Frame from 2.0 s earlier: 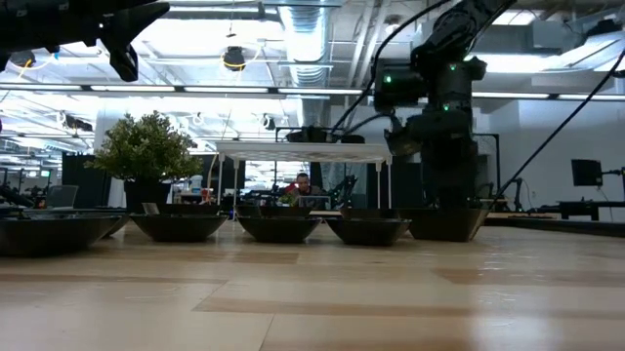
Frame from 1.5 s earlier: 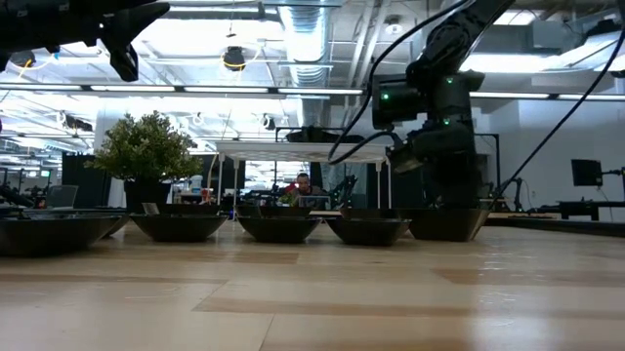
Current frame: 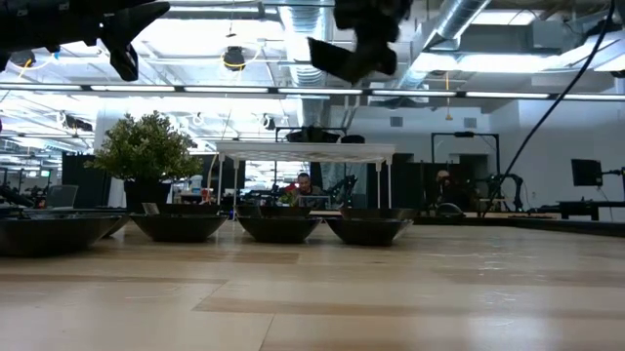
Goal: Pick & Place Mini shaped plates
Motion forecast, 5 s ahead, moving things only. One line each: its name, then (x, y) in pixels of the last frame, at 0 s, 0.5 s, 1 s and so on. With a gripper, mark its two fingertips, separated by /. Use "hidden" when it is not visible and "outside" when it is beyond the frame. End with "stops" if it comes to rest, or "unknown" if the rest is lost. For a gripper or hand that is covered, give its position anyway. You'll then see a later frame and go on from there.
black square mini plate: (336, 59) (320, 59) (314, 104) (311, 115) (310, 126) (313, 136) stops
right gripper: (349, 70)/(353, 69) (331, 66)/(334, 64) (325, 111)/(328, 109) (322, 123)/(325, 122) (321, 133)/(324, 132) (321, 133)/(327, 132) (327, 120)/(335, 118) (356, 92)/(363, 89) (378, 152)/(388, 149) (400, 212)/(414, 210) (400, 213)/(411, 212)

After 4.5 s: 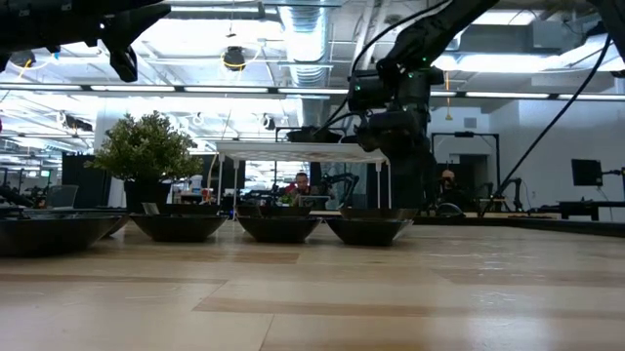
black square mini plate: (379, 220) (379, 220) (379, 220) (379, 216) (379, 212) (375, 186) (324, 80) (311, 74) (309, 105) (312, 121) (314, 126)
right gripper: (400, 212)/(414, 210) (400, 213)/(411, 212) (400, 215)/(408, 214) (400, 213)/(407, 212) (400, 209)/(407, 208) (395, 185)/(401, 184) (339, 87)/(343, 86) (324, 80)/(327, 79) (323, 111)/(326, 109) (325, 128)/(328, 126) (324, 125)/(328, 125)

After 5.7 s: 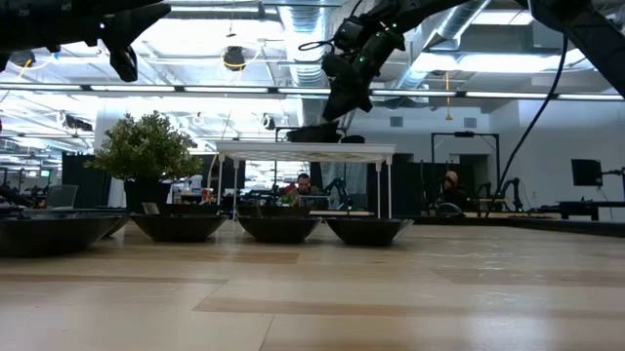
left gripper: (171, 7)/(161, 0) (171, 7)/(161, 0) (170, 5)/(161, 0) (170, 2)/(160, 0) outside (210, 93)/(216, 84) (200, 131)/(207, 125) (187, 179)/(195, 175) (186, 179)/(197, 176) (175, 195)/(191, 192) (167, 214)/(180, 212)
right gripper: (322, 117)/(329, 121) (337, 96)/(344, 101) (359, 89)/(366, 92) (371, 86)/(377, 92) (402, 85)/(405, 98) (426, 77)/(427, 90) (440, 77)/(440, 91) (451, 80)/(450, 94) stops

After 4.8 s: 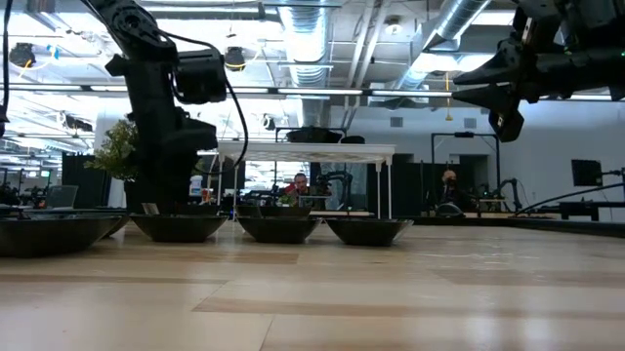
black square mini plate: (182, 215) (182, 215) (188, 186) (225, 110) (286, 60) (308, 97) (313, 115) (316, 117) (316, 121) (314, 128) (312, 135)
left gripper: (166, 214)/(182, 212) (169, 214)/(177, 213) (177, 185)/(183, 183) (214, 111)/(218, 108) (274, 60)/(277, 58) (295, 93)/(298, 90) (301, 110)/(303, 107) (304, 113)/(307, 110) (302, 112)/(307, 109) (299, 110)/(306, 104) (295, 107)/(305, 100)

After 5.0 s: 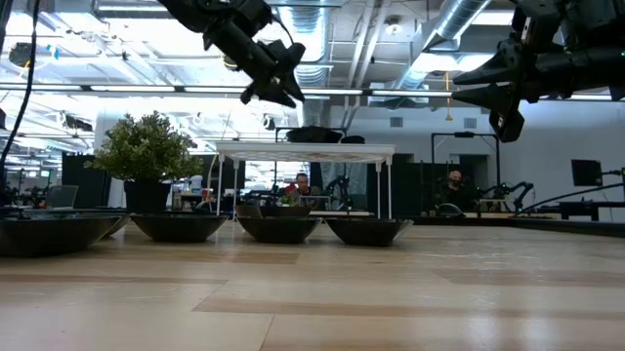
left gripper: (295, 107)/(305, 100) (281, 126)/(292, 120) (268, 145)/(280, 139) (258, 166)/(271, 159) (254, 187)/(267, 181) (251, 209)/(263, 203) (254, 208)/(262, 204) (256, 205)/(265, 200) (255, 207)/(268, 200) (259, 209)/(269, 204) (263, 211)/(269, 207)

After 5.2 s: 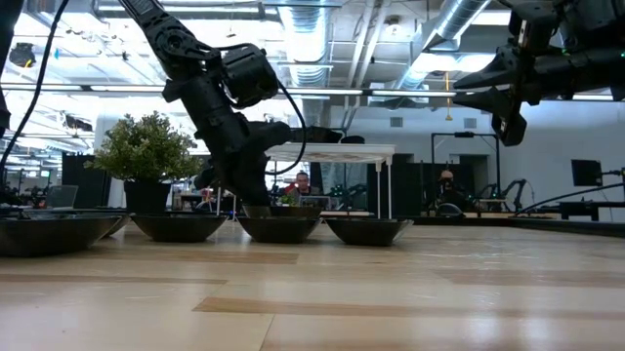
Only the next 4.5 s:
black square mini plate: (282, 217) (293, 161) (304, 104) (313, 81) (318, 108) (317, 124) (317, 131) stops
left gripper: (265, 212)/(270, 209) (277, 158)/(281, 155) (289, 104)/(292, 101) (298, 82)/(301, 79) (304, 108)/(307, 105) (302, 122)/(306, 119) (300, 121)/(307, 117) (283, 116)/(292, 109) (224, 137)/(235, 124) (164, 159)/(179, 139)

